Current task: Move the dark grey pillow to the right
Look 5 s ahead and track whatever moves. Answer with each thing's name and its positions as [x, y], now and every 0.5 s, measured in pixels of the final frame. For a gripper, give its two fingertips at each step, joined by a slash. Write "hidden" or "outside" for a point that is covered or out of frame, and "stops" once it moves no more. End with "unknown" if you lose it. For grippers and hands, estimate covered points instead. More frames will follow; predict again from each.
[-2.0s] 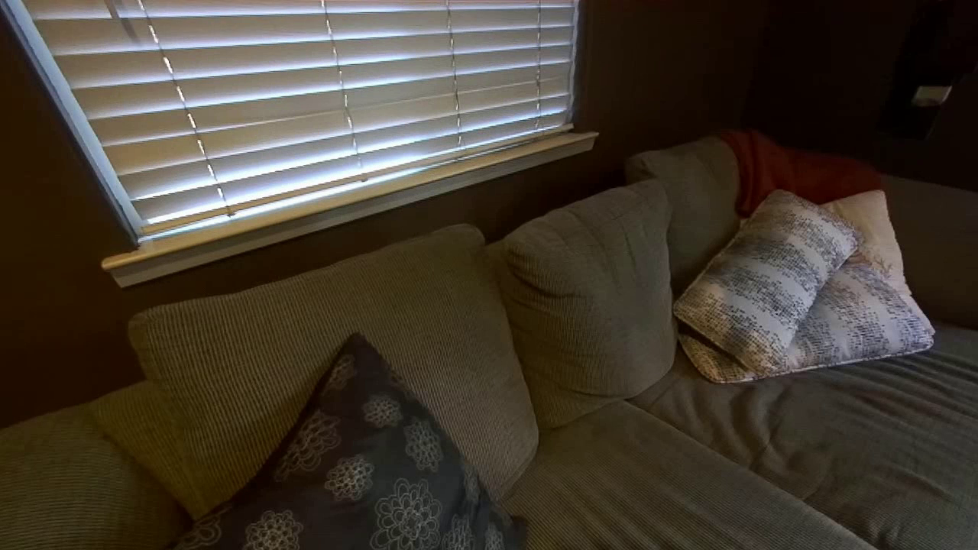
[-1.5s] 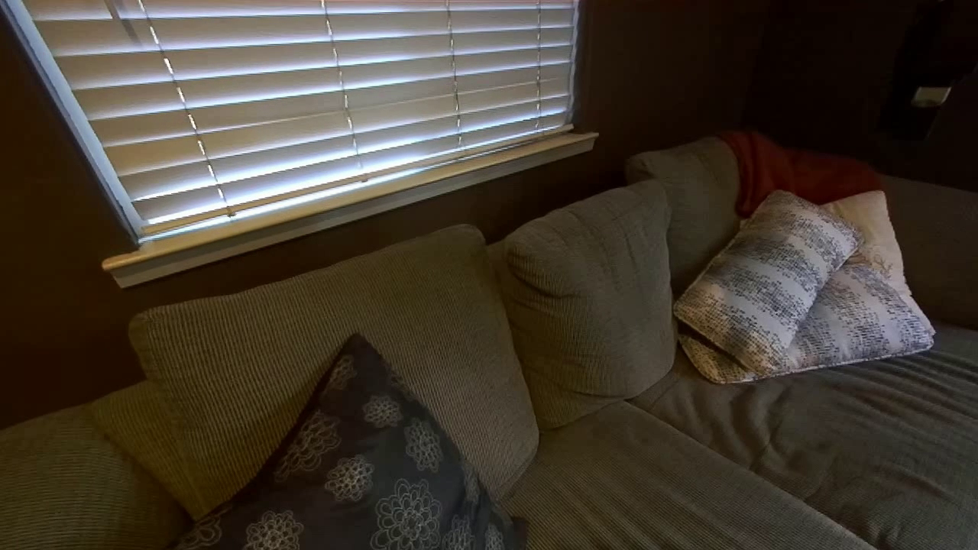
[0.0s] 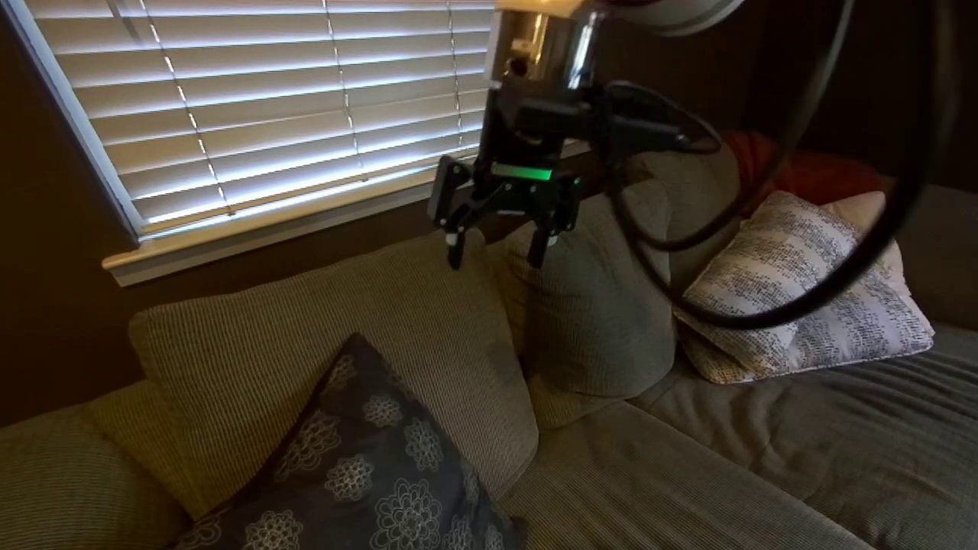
black robot gripper: [454, 267]/[535, 266] [406, 309]/[487, 308] [362, 351]/[443, 351] [340, 390]/[418, 393] [329, 423]/[402, 426] [319, 454]/[385, 457] [333, 456]/[362, 460] [333, 448]/[346, 450] [316, 420]/[329, 422] [315, 399]/[327, 400] [320, 399]/[332, 402]

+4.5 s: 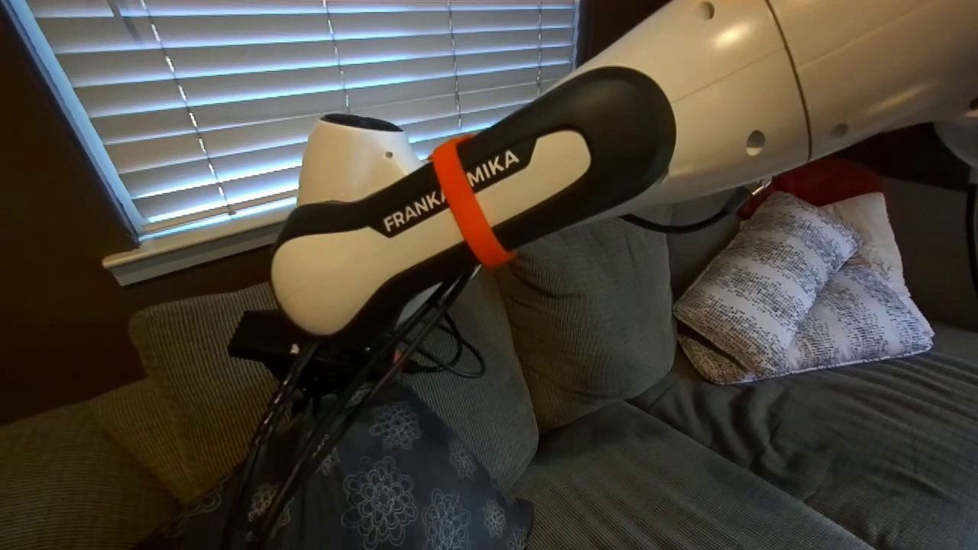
dark grey floral pillow: [339, 493] [334, 503] [331, 512] [334, 514] [338, 516] [398, 481] [477, 433] [555, 386] [611, 359] [658, 330] [688, 318]
black robot gripper: [315, 397]/[327, 399] [321, 399]/[332, 402] [329, 399]/[340, 404] [357, 392]/[368, 398] [385, 385]/[396, 391] [445, 346]/[456, 352] [516, 294]/[527, 300] [586, 244]/[597, 250] [644, 214]/[655, 221] [695, 192]/[706, 198] [722, 185]/[733, 189]

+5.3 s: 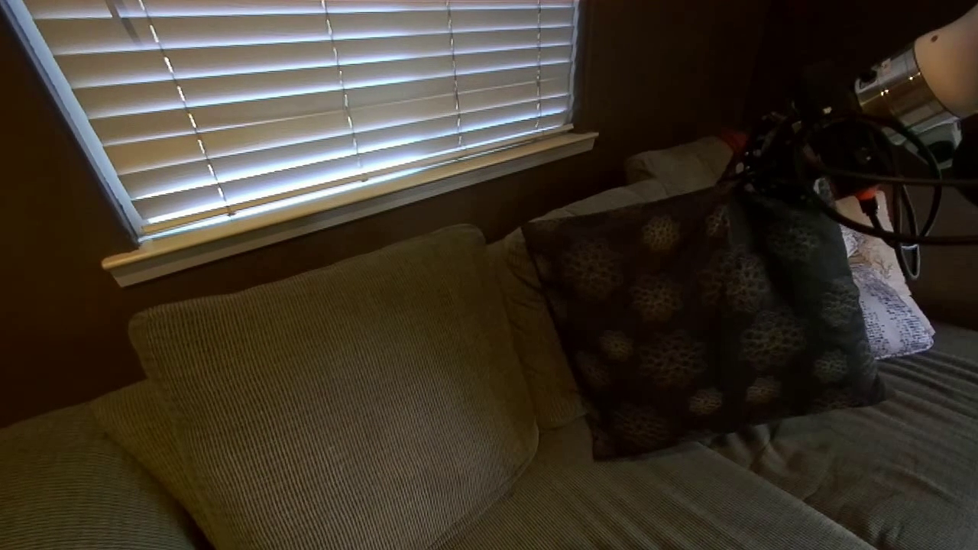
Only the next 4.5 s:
dark grey floral pillow: [701, 319] [736, 307] [770, 294] [785, 241] [752, 240] [737, 241] [733, 249] [742, 265] [756, 284] [766, 296]
black robot gripper: [729, 183]/[740, 188] [760, 179]/[771, 183] [791, 174]/[802, 179] [812, 126]/[823, 130] [766, 131]/[776, 136] [740, 139]/[750, 143] [724, 152]/[735, 157] [704, 156]/[723, 168] [682, 157]/[713, 179] [668, 157]/[706, 186]

